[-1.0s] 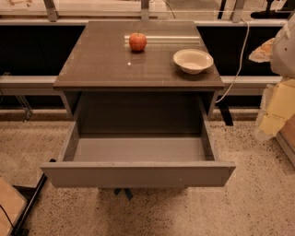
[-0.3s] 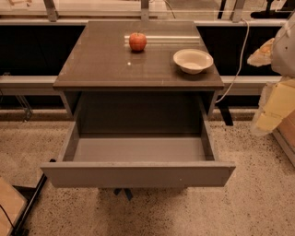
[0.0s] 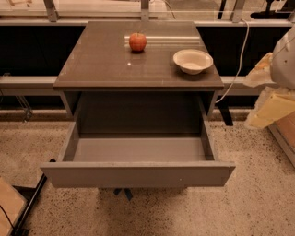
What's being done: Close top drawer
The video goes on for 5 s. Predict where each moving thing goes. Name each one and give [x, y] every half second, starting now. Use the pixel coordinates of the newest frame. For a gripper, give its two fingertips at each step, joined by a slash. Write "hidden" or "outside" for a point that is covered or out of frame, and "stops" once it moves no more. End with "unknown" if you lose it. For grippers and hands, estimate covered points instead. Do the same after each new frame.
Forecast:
grey drawer: [139, 142] [139, 142] [139, 142] [139, 142] [139, 142] [139, 142] [139, 142] [139, 141] [139, 138] [139, 134] [139, 128]
robot gripper with yellow fingers: [244, 83]/[248, 125] [242, 95]/[245, 109] [232, 113]/[233, 117] [217, 134]/[219, 139] [202, 155]/[204, 160] [196, 170]/[198, 175] [190, 185]/[192, 190] [189, 183]/[191, 187] [190, 175]/[192, 179] [190, 172]/[191, 176] [188, 162]/[189, 166]

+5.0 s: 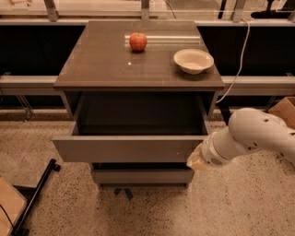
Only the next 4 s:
grey drawer: [139, 128] [139, 127] [139, 124] [139, 120] [139, 118] [139, 115] [139, 112] stops
robot gripper with yellow fingers: [188, 162]/[189, 166] [183, 157]/[184, 161] [177, 148]/[178, 152] [174, 141]/[175, 144] [172, 135]/[173, 138] [171, 131]/[172, 134] [171, 128]/[171, 131] [171, 125]/[169, 140] [172, 122]/[167, 149]

